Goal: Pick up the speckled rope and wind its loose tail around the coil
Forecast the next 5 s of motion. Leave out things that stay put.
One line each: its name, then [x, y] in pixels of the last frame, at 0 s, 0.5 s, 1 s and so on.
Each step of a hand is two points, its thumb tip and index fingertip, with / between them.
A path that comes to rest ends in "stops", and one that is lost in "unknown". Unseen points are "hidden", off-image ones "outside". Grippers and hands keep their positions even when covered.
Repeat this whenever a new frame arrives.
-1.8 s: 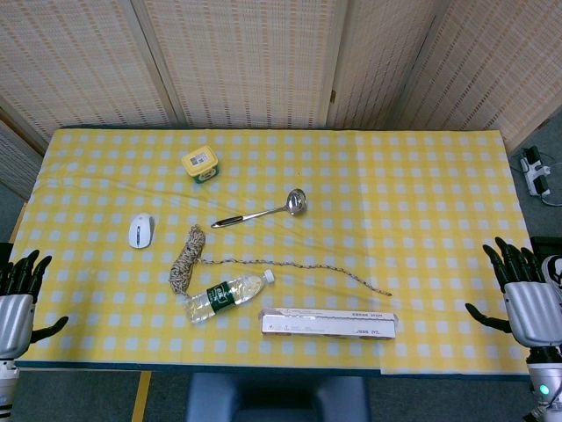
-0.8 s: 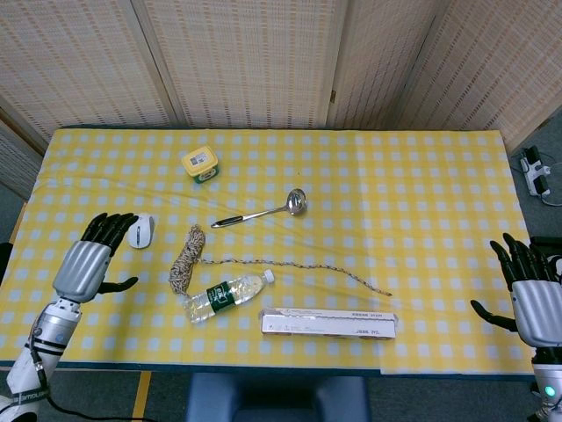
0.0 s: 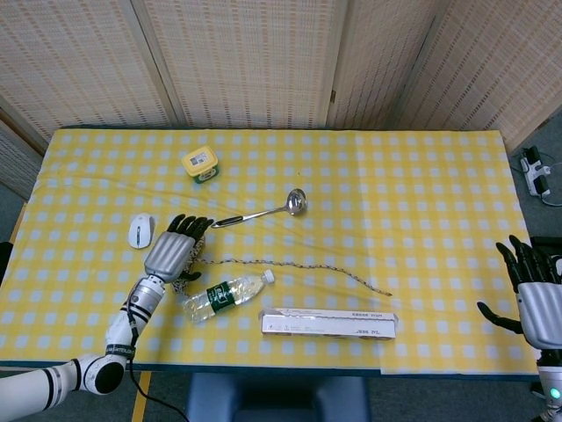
speckled rope: [200, 258] [200, 258] [202, 256] [202, 256] [204, 261] [205, 255] [206, 249] stops
left robot hand: [200, 273]/[213, 221] [197, 276]/[208, 224] [180, 272]/[187, 230] [179, 269]/[183, 242] [180, 267]/[183, 250] [185, 262]/[187, 247] [189, 256]/[191, 240] stops
right robot hand: [478, 303]/[497, 244] [479, 304]/[498, 245] [477, 305]/[496, 245] [478, 306]/[496, 246] [478, 306]/[496, 246] [459, 300]/[469, 240] [407, 293]/[407, 254] [373, 290]/[372, 266] [365, 288]/[366, 274] [365, 285]/[366, 279] [367, 283]/[367, 279]

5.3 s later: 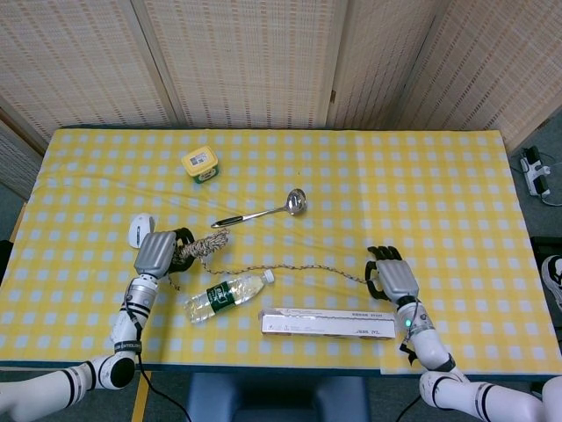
speckled rope: [206, 250] [211, 247] [226, 253] [264, 265] [279, 262] [263, 239] [243, 219] [231, 205] [230, 204] [248, 238] [266, 260]
left robot hand: [191, 257]/[192, 242] [197, 254]/[198, 238] [214, 260]/[216, 244] [250, 273]/[254, 257] [277, 266]/[278, 248] [263, 245]/[259, 229] [240, 227]/[235, 213] [227, 212]/[221, 197] [225, 214]/[220, 196] [242, 249]/[244, 229] [261, 269]/[264, 250]
right robot hand: [368, 281]/[367, 278] [371, 273]/[369, 269] [356, 256]/[354, 252] [305, 231]/[301, 227] [278, 229]/[273, 225] [286, 242]/[281, 238] [306, 255]/[301, 251] [320, 267]/[315, 264] [322, 252]/[317, 248] [296, 226]/[292, 221] [272, 217]/[267, 212]

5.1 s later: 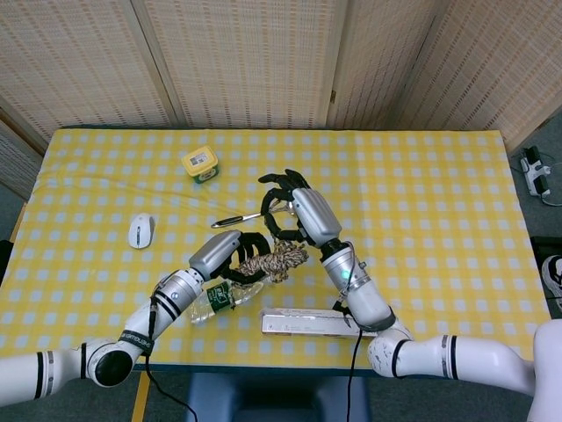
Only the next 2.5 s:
speckled rope: [270, 263] [263, 259] [244, 231] [228, 212] [216, 215] [204, 217]
left robot hand: [264, 272]/[268, 253] [266, 264]/[266, 245] [244, 240]/[240, 222] [225, 221]/[219, 203] [214, 223]/[209, 202] [200, 226]/[197, 205]
right robot hand: [267, 216]/[263, 212] [254, 240]/[248, 237] [262, 261]/[257, 258] [285, 258]/[280, 246] [303, 255]/[297, 203] [371, 263]/[370, 211]

